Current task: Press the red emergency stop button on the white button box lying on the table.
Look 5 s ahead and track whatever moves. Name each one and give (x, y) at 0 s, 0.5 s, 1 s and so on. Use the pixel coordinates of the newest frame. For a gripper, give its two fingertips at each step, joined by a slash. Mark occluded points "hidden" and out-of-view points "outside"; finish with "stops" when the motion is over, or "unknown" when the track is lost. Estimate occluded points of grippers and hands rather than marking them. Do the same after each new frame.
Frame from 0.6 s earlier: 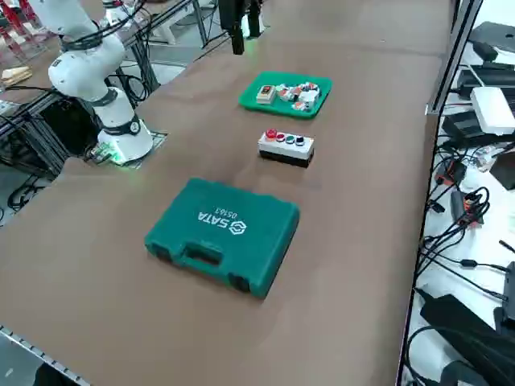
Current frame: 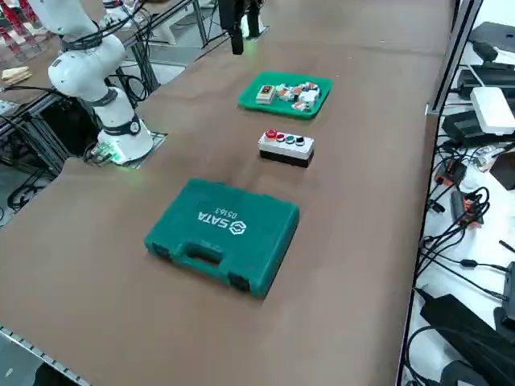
gripper: (236, 54)/(254, 37) (236, 56)/(253, 39) (240, 67)/(255, 51) (245, 67)/(248, 63) (245, 66)/(246, 66) (254, 79)/(254, 78) (264, 110)/(264, 109) (269, 125)/(270, 125) (272, 134)/(272, 133) stops

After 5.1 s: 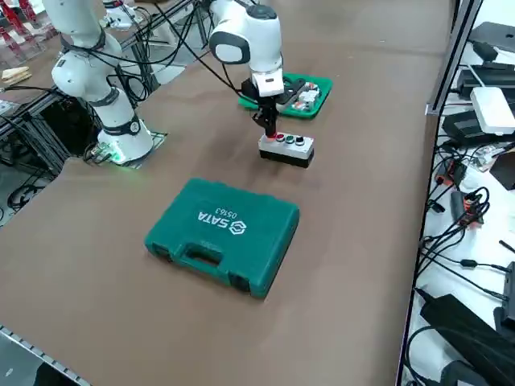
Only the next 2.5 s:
gripper: (271, 135)/(271, 135) (272, 136)/(272, 136) (271, 134)/(272, 133) (270, 101)/(270, 101) (255, 74)/(264, 68) (239, 63)/(262, 50)

